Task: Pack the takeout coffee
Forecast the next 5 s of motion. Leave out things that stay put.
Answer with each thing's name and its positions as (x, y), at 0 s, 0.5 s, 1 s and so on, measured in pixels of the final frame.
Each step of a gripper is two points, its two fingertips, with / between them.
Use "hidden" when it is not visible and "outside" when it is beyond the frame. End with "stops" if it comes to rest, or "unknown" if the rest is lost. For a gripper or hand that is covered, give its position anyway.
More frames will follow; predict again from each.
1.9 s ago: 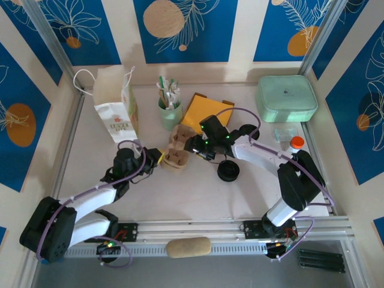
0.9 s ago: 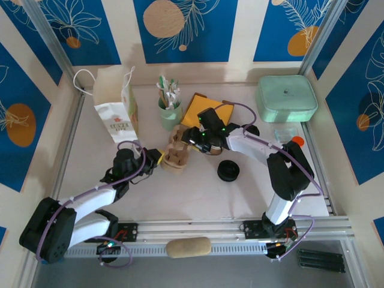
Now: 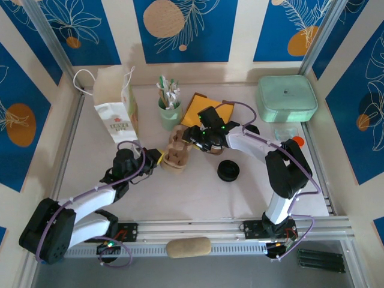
stack of brown paper cups: (216, 143) (217, 143) (217, 143) (217, 143) (217, 143) (218, 143) (220, 142) (221, 144) (209, 153) (207, 158) (209, 159)
robot's left gripper: (163, 153)/(163, 153) (162, 153)/(162, 153) (162, 153)/(162, 153) (162, 153)/(162, 153) (162, 153)/(162, 153) (162, 154)/(162, 153) (162, 154)/(162, 153) (163, 154)/(163, 154) (163, 154)/(163, 154) (161, 153)/(161, 152) (155, 152)/(155, 152)
robot's right gripper: (185, 139)/(195, 145) (181, 135)/(190, 140) (183, 135)/(193, 141) (184, 139)/(194, 145) (183, 136)/(192, 141) (185, 134)/(190, 137) (181, 132)/(185, 135) (182, 137)/(185, 139) (178, 135)/(187, 138) (190, 138)/(201, 140) (189, 160)/(204, 157)

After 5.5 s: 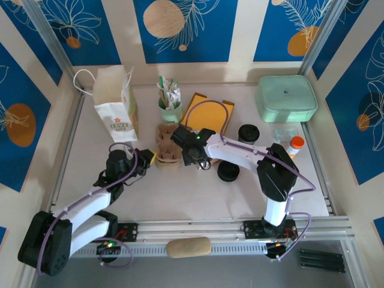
brown pulp cup carrier: (169, 142) (168, 142) (168, 142) (168, 142) (168, 138) (170, 128) (172, 133) (173, 133) (173, 133) (174, 134) (175, 137)
robot's left gripper: (154, 153)/(155, 153) (155, 153)/(155, 153) (155, 153)/(155, 153) (155, 153)/(155, 153) (154, 153)/(154, 153) (153, 158)/(156, 148) (153, 160)/(156, 150) (154, 159)/(158, 150) (155, 157)/(158, 148) (152, 155)/(155, 146) (153, 136)/(158, 129)
robot's right gripper: (192, 159)/(205, 155) (191, 156)/(205, 153) (183, 152)/(194, 156) (177, 154)/(184, 158) (178, 157)/(178, 157) (181, 144)/(181, 144) (183, 148)/(183, 148) (183, 148)/(183, 148) (183, 148)/(183, 148) (186, 148)/(186, 148) (191, 153)/(191, 153)

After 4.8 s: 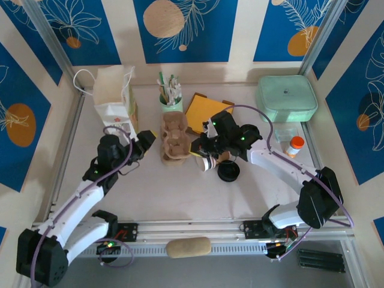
brown pulp cup carrier: (176, 136) (174, 140) (172, 141) (170, 139) (165, 137) stops
robot's left gripper: (150, 143)/(155, 135) (155, 136)/(159, 130) (157, 130)/(157, 130) (154, 129)/(154, 129) (149, 128)/(149, 128) stops
robot's right gripper: (190, 151)/(191, 151) (190, 155)/(190, 155) (188, 157)/(188, 157) (189, 140)/(198, 142) (164, 138)/(174, 137) (161, 140)/(172, 138) (161, 140)/(171, 138) (162, 140)/(169, 138) stops

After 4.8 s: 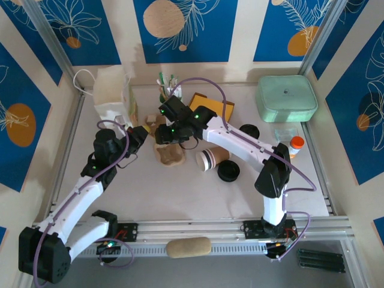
white paper bag: (116, 105) (116, 105) (116, 105) (116, 105) (116, 105) (119, 107) (127, 117) (134, 134) (144, 150) (149, 155) (149, 155)
brown pulp cup carrier: (164, 138) (164, 139) (170, 137) (180, 134) (189, 132) (194, 131) (196, 129) (198, 129) (200, 128) (202, 125) (179, 101)
robot's left gripper: (149, 129)/(149, 129) (148, 131)/(150, 127) (129, 108)/(141, 100) (120, 89)/(141, 90) (119, 82)/(137, 85) (132, 89)/(132, 89) (128, 108)/(128, 108) (143, 127)/(143, 127) (159, 120)/(161, 119) (153, 117)/(166, 114) (103, 124)/(120, 121)
robot's right gripper: (161, 139)/(169, 138) (162, 139)/(167, 139) (170, 138)/(175, 137) (180, 133)/(185, 133) (188, 132)/(193, 132) (193, 130)/(198, 130) (194, 128)/(199, 129) (197, 129)/(202, 129) (201, 128)/(205, 128) (201, 125)/(206, 126) (179, 103)/(183, 102)

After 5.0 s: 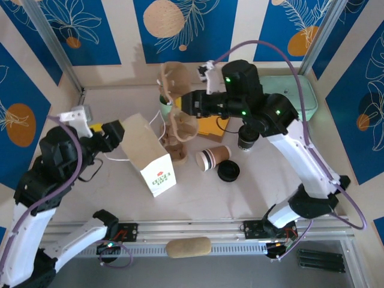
brown pulp cup carrier: (179, 101) (134, 119) (134, 126) (134, 133) (137, 136) (139, 140) (140, 143) (143, 148) (145, 151) (146, 153) (146, 156)
robot's left gripper: (103, 124)/(121, 120) (101, 143)/(113, 141) (108, 143)/(108, 143) (111, 146)/(111, 146) (108, 147)/(109, 147) stops
robot's right gripper: (180, 103)/(184, 102) (135, 119)/(140, 117) (132, 128)/(137, 126) (132, 133)/(136, 132) (135, 136)/(140, 134) (137, 140)/(141, 137) (139, 142)/(143, 139) (141, 147)/(145, 145) (143, 149)/(147, 146) (145, 154)/(149, 152) (146, 157)/(149, 154)

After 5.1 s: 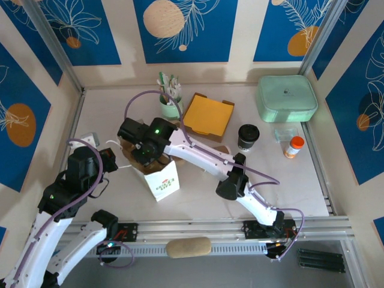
robot's right gripper: (146, 158)/(149, 156) (146, 157)/(149, 154) (144, 158)/(148, 155) (145, 159)/(149, 156) (145, 161)/(149, 157) (143, 163)/(151, 156) (142, 163)/(152, 154) (138, 155)/(150, 146) (139, 160)/(150, 151) (141, 164)/(152, 156) (142, 165)/(152, 156)

